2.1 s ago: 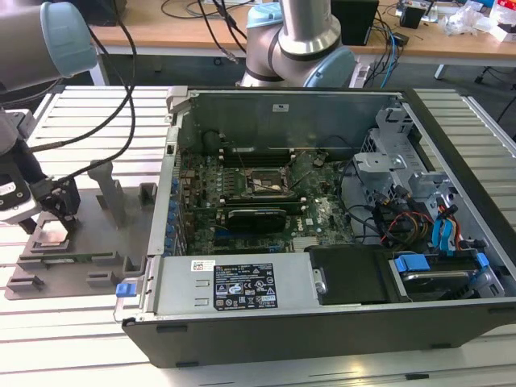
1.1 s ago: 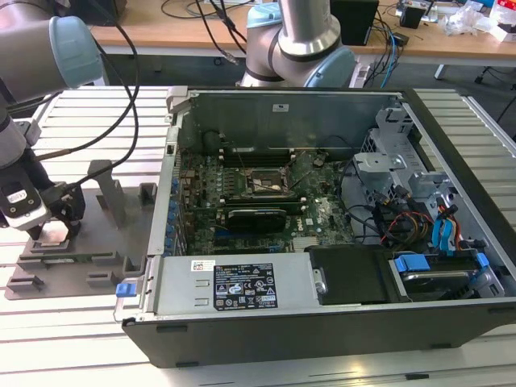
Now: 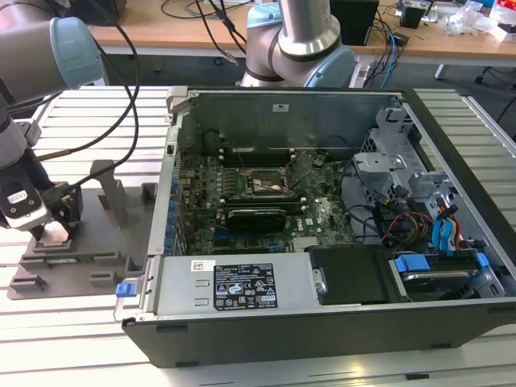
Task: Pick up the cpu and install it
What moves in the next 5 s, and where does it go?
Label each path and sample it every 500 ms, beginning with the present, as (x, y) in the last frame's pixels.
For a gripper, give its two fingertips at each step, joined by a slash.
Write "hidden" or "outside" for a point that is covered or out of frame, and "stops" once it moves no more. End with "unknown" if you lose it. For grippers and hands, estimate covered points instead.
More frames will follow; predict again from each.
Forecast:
silver CPU chip: (54, 233) (54, 233) (54, 233) (54, 233) (52, 231) (51, 228) (49, 226) (48, 223) (45, 220) (42, 216) (39, 213)
gripper: (75, 234)/(47, 237) (75, 234)/(47, 237) (76, 234)/(47, 237) (76, 234)/(47, 237) (74, 231)/(45, 235) (72, 229)/(43, 232) (70, 226)/(41, 229) (69, 224)/(39, 227) (67, 221)/(37, 224) (65, 217)/(34, 221) (63, 215)/(32, 218)

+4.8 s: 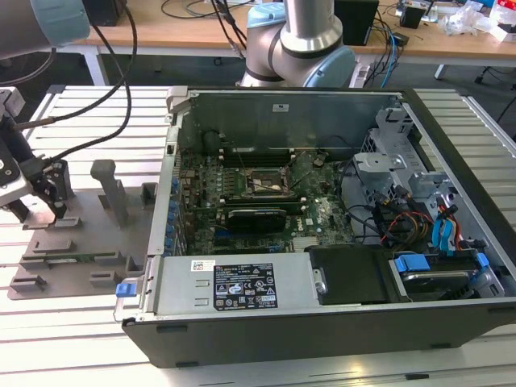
silver CPU chip: (40, 214) (38, 211) (36, 209) (33, 205) (29, 201) (25, 196) (21, 192) (18, 187) (14, 181) (11, 174) (12, 166)
gripper: (64, 216)/(33, 219) (61, 213)/(30, 216) (59, 210)/(28, 213) (57, 206)/(25, 210) (54, 202)/(22, 206) (51, 197)/(18, 201) (49, 194)/(15, 197) (45, 188)/(11, 191) (40, 181)/(5, 184) (37, 175)/(2, 178) (39, 166)/(4, 170)

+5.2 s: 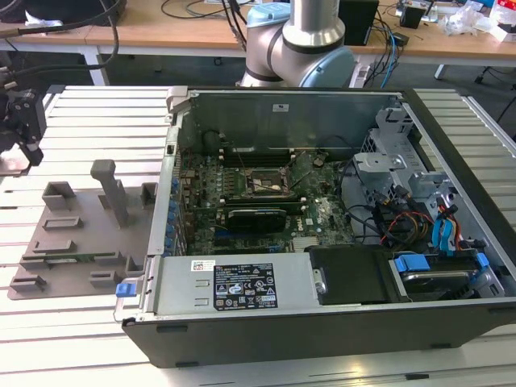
silver CPU chip: (12, 162) (11, 153) (10, 144) (9, 135) (6, 128) (4, 121) (1, 113) (9, 111) (23, 111) (38, 111) (52, 111)
gripper: (40, 164)/(5, 167) (44, 155)/(10, 158) (42, 147)/(7, 150) (38, 140)/(2, 143) (34, 133)/outside (28, 122)/outside (24, 116)/outside (28, 116)/outside (44, 116)/(6, 118) (64, 116)/(27, 118) (79, 115)/(42, 118)

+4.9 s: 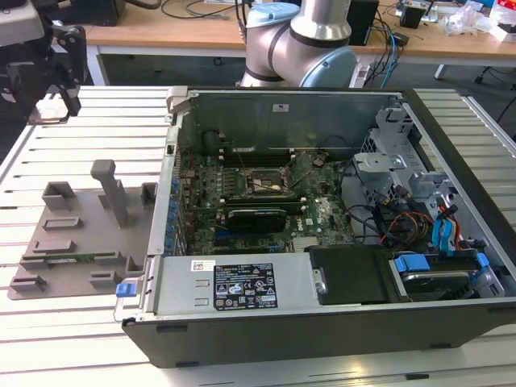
silver CPU chip: (49, 111) (61, 111) (73, 111) (90, 111) (111, 111) (126, 111) (144, 111) (159, 111) (171, 111) (183, 111) (195, 110)
gripper: (76, 115)/(39, 118) (88, 115)/(51, 118) (100, 115)/(63, 118) (117, 115)/(81, 118) (137, 115)/(102, 118) (151, 115)/(116, 118) (167, 115)/(132, 117) (178, 115)/(143, 117) (189, 115)/(155, 117) (201, 115)/(167, 117) (214, 115)/(181, 117)

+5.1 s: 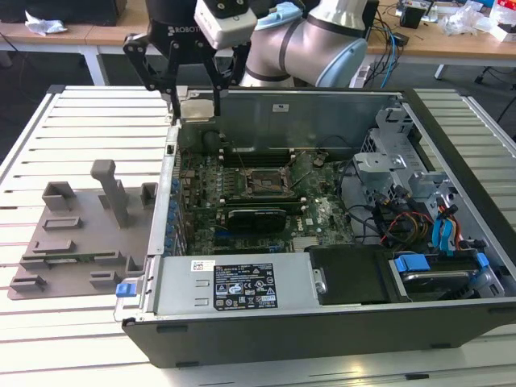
silver CPU chip: (198, 110) (214, 110) (226, 110) (240, 110) (256, 110) (273, 110) (287, 110) (297, 113) (306, 115) (316, 118) (325, 121)
gripper: (217, 114)/(184, 117) (232, 114)/(199, 117) (242, 114)/(209, 117) (259, 114)/(226, 117) (273, 114)/(241, 116) (288, 114)/(256, 116) (299, 114)/(267, 116) (315, 114)/(283, 116) (330, 114)/(299, 116) (348, 118)/(318, 120) (345, 122)/(314, 124)

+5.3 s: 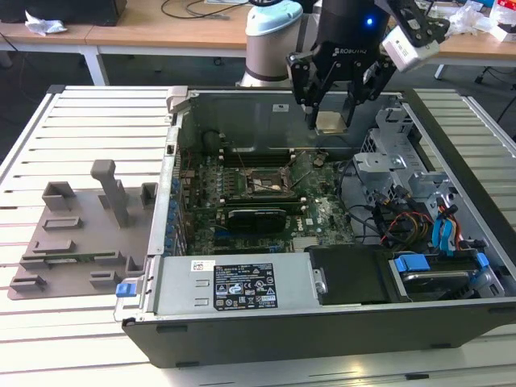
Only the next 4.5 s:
silver CPU chip: (331, 123) (329, 125) (325, 127) (320, 128) (310, 129) (304, 131) (299, 132) (293, 134) (285, 135) (283, 139)
gripper: (343, 124)/(313, 126) (341, 126)/(311, 128) (339, 130)/(309, 132) (333, 130)/(304, 132) (323, 132)/(294, 134) (317, 133)/(288, 135) (311, 134)/(283, 136) (307, 137)/(279, 139) (299, 137)/(272, 139) (295, 140)/(268, 142)

